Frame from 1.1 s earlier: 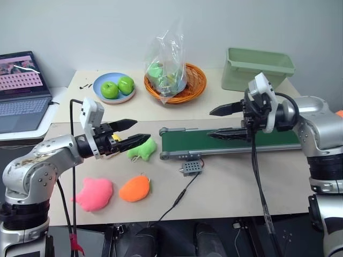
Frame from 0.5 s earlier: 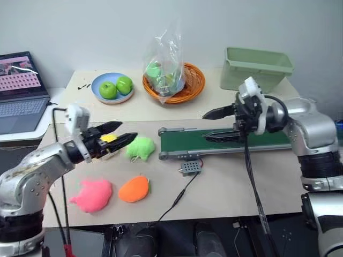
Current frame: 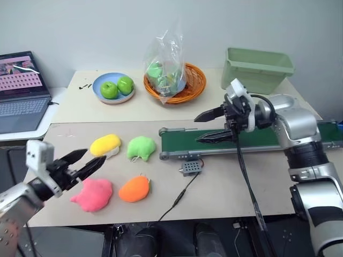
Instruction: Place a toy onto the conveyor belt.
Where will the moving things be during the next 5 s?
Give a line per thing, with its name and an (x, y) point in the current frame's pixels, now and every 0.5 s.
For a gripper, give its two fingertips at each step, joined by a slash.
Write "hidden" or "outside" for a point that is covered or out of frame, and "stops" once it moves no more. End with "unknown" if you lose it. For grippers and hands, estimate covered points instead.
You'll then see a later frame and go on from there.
pink plush toy: (93, 194) (93, 194) (93, 194) (93, 194) (98, 192) (105, 191) (110, 166) (121, 143) (142, 131) (165, 132) (189, 134)
left gripper: (88, 149)/(106, 156) (59, 188)/(57, 196) (63, 204)/(60, 217) (76, 195)/(77, 210) (87, 190)/(86, 201) (100, 190)/(98, 198) (107, 166)/(104, 174) (121, 142)/(118, 153) (141, 127)/(137, 140) (158, 122)/(155, 140) (174, 118)/(173, 140)
right gripper: (194, 120)/(196, 140) (189, 120)/(192, 140) (192, 118)/(193, 137) (201, 115)/(202, 134) (202, 114)/(204, 134) (203, 118)/(205, 137) (203, 119)/(204, 139) (203, 121)/(204, 141) (209, 123)/(207, 143) (215, 124)/(213, 144) (222, 124)/(219, 144)

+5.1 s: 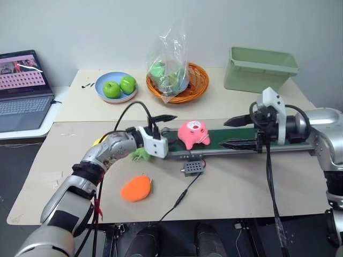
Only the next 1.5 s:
pink plush toy: (193, 134) (221, 133) (248, 131) (275, 130)
left gripper: (177, 117)/(176, 140) (165, 111)/(172, 132) (151, 115)/(163, 132) (139, 119)/(155, 132)
right gripper: (223, 124)/(220, 144) (218, 122)/(214, 141) (212, 120)/(209, 140) (208, 119)/(204, 138)

